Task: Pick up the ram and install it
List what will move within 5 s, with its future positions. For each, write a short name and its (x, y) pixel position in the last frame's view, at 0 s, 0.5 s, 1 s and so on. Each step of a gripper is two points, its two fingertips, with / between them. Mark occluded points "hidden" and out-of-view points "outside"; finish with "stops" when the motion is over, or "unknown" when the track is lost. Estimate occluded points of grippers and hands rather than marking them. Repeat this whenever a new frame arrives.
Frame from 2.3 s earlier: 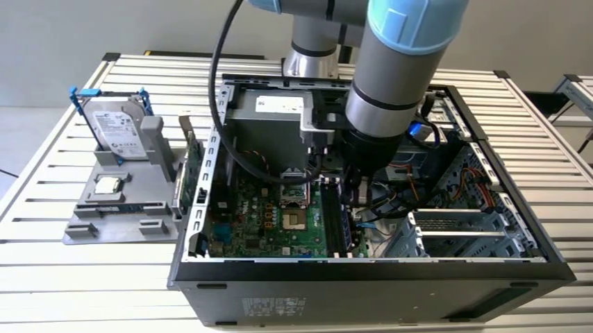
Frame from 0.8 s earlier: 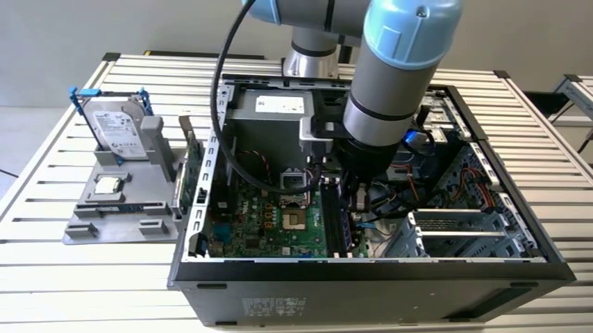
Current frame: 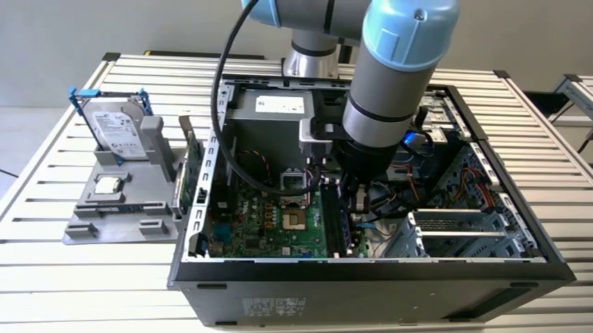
gripper: (345, 208)/(345, 208) (345, 208)/(345, 208) (345, 207)/(345, 207) (347, 202)/(347, 202) (349, 197)/(349, 197) (351, 192)/(351, 192) (352, 189)/(352, 189) (353, 186)/(353, 186) stops

